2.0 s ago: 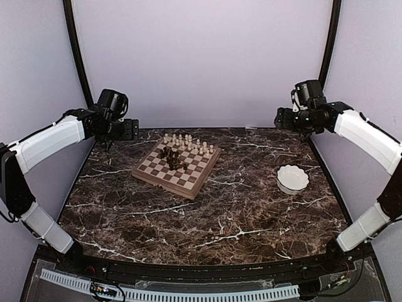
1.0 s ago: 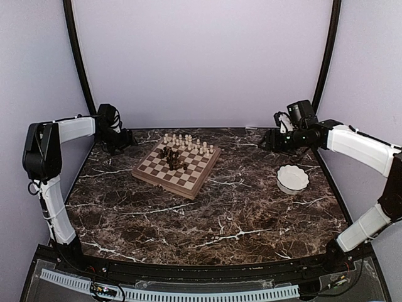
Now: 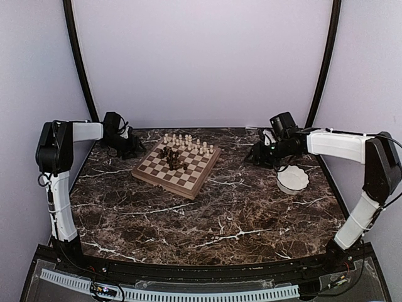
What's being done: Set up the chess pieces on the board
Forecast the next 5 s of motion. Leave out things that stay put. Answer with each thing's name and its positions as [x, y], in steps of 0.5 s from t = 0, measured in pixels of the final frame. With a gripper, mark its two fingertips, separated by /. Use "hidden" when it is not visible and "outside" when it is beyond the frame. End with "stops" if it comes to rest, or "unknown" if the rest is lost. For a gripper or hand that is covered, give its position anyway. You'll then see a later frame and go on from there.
wooden chessboard: [177, 167] [178, 167] [189, 168] [193, 168] [194, 169] [197, 178] [201, 194] [205, 206] stops
dark chess pawn: [185, 167] [188, 167] [201, 167] [207, 167] [208, 168] [211, 178] [216, 193] [220, 206] stops
tall dark chess piece: [179, 166] [182, 166] [195, 168] [201, 169] [201, 170] [204, 180] [209, 195] [212, 208] stops
dark chess piece: [175, 167] [177, 167] [190, 171] [195, 172] [196, 173] [198, 183] [202, 199] [206, 213] stops
robot's left gripper: [137, 156]/[145, 151] [144, 161]/[152, 157] [154, 172]/[161, 169] [158, 177]/[163, 174] [158, 177]/[162, 175] [159, 187]/[161, 186] [164, 207]/[166, 206] [159, 217]/[167, 217] [169, 165]/[177, 164] [171, 152]/[183, 150] [165, 159]/[178, 157]
robot's right gripper: [245, 160]/[253, 164] [236, 166]/[248, 170] [233, 168]/[244, 172] [227, 172]/[236, 177] [227, 175]/[230, 177] [230, 186]/[233, 187] [242, 203]/[245, 203] [244, 214]/[250, 213] [237, 182]/[247, 179] [218, 189]/[226, 183] [219, 204]/[226, 197]

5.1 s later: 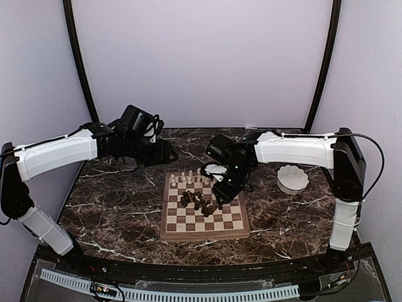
dark chess pawn: [220, 206] [220, 206] [220, 206] [233, 203] [237, 210] [237, 214] stops
robot's left gripper: [165, 160]/[178, 158] [165, 162]/[177, 160] [165, 163]/[177, 160] [165, 165]/[177, 163] [167, 165]/[179, 162] [167, 166]/[179, 163] [168, 167]/[180, 164] [167, 168]/[179, 166] [161, 179]/[172, 178] [159, 182]/[172, 181] [157, 183]/[171, 182]
robot's right gripper: [219, 203]/[226, 197] [219, 206]/[224, 201] [220, 206]/[221, 205] [233, 203]/[235, 202] [238, 209]/[239, 208] [237, 213]/[239, 212] [236, 214]/[238, 213] [232, 208]/[238, 203] [222, 194]/[229, 190] [201, 209]/[206, 203] [204, 213]/[208, 208]

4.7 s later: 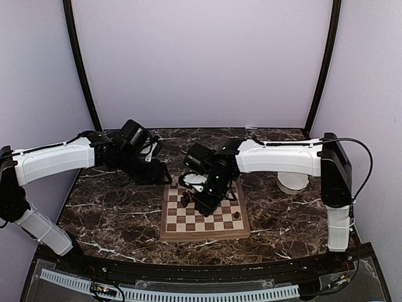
tall dark chess piece: hidden hidden hidden hidden hidden hidden [217, 193] [215, 196] [214, 199] [217, 196] [226, 200]
dark chess piece: [206, 213] [206, 213] [206, 212] [205, 209] [207, 202] [210, 195] [211, 191] [209, 195] [207, 199] [211, 196] [219, 200]
robot's right gripper: [201, 213]/[206, 207] [205, 212]/[208, 209] [205, 212]/[207, 210] [204, 207]/[206, 206] [204, 198]/[206, 197] [204, 181]/[206, 180] [213, 192]/[215, 191] [213, 194]/[214, 193] [209, 194]/[210, 193] [210, 190]/[211, 190] [219, 195]/[221, 194]

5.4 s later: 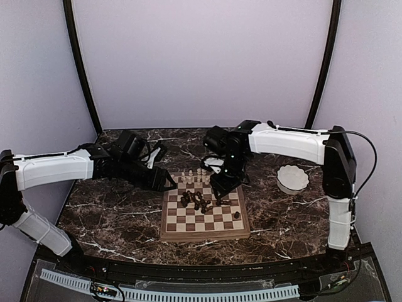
tall dark chess piece: [225, 203] [225, 203] [225, 203] [225, 203] [225, 203] [225, 207] [225, 208] [227, 206] [236, 198] [242, 192] [245, 188]
robot's left gripper: [164, 186]/[176, 187] [166, 184]/[177, 184] [166, 183]/[177, 184] [166, 183]/[177, 184] [167, 184]/[178, 185] [175, 187]/[184, 187] [191, 191]/[198, 193] [205, 196]/[212, 201] [215, 191]/[223, 197] [221, 192]/[228, 198] [215, 206]/[222, 212]
robot's right gripper: [218, 197]/[226, 192] [230, 200]/[236, 194] [226, 200]/[231, 194] [224, 206]/[229, 201] [225, 207]/[227, 205] [226, 211]/[228, 209] [224, 212]/[225, 210] [227, 211]/[229, 209] [238, 198]/[240, 196] [246, 196]/[248, 194] [245, 190]/[247, 189]

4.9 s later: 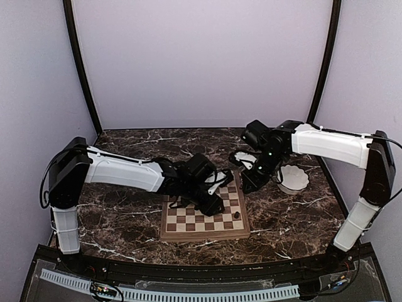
tall dark chess piece: [245, 188] [244, 187] [245, 188] [245, 188] [242, 188] [240, 187] [239, 187] [239, 189] [239, 189] [230, 177] [218, 169]
dark chess piece: hidden hidden [216, 204] [210, 202] [197, 209] [198, 217] [198, 222] [200, 223] stops
robot's left gripper: [216, 204]/[223, 210] [216, 204]/[222, 210] [219, 202]/[222, 203] [211, 196]/[213, 198] [198, 208]/[200, 210] [199, 216]/[201, 217] [200, 217]/[202, 219] [202, 219]/[204, 221] [199, 218]/[204, 223] [184, 161]/[196, 165] [196, 170]/[204, 168]
robot's right gripper: [245, 191]/[247, 190] [244, 190]/[247, 189] [245, 191]/[247, 190] [245, 192]/[247, 190] [241, 191]/[243, 190] [240, 190]/[242, 189] [240, 190]/[241, 189] [240, 193]/[242, 192] [240, 193]/[241, 192] [232, 181]/[234, 180] [211, 172]/[212, 171]

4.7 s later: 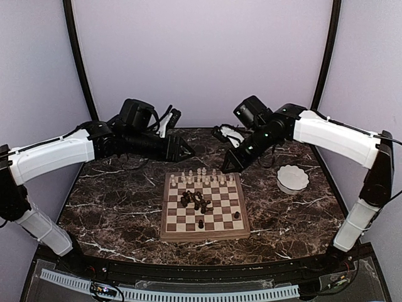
tall dark chess piece: [224, 169] [214, 170] [205, 169] [205, 168] [197, 148] [196, 140] [196, 136] [196, 136] [197, 136] [197, 136] [208, 165]
robot's left gripper: [184, 155]/[195, 155] [197, 167]/[204, 165] [198, 167]/[204, 163] [201, 167]/[203, 165] [192, 147]/[194, 145] [192, 136]/[193, 133] [192, 139]/[192, 136] [193, 138]/[193, 135] [194, 140]/[194, 136] [196, 141]/[196, 135] [177, 145]/[187, 128]
robot's right gripper: [223, 171]/[224, 171] [208, 174]/[209, 173] [207, 173]/[208, 172] [205, 172]/[207, 171] [219, 140]/[226, 140] [205, 138]/[212, 139] [199, 135]/[204, 136] [197, 140]/[199, 140] [197, 140]/[200, 141] [198, 141]/[199, 141] [210, 164]/[211, 164]

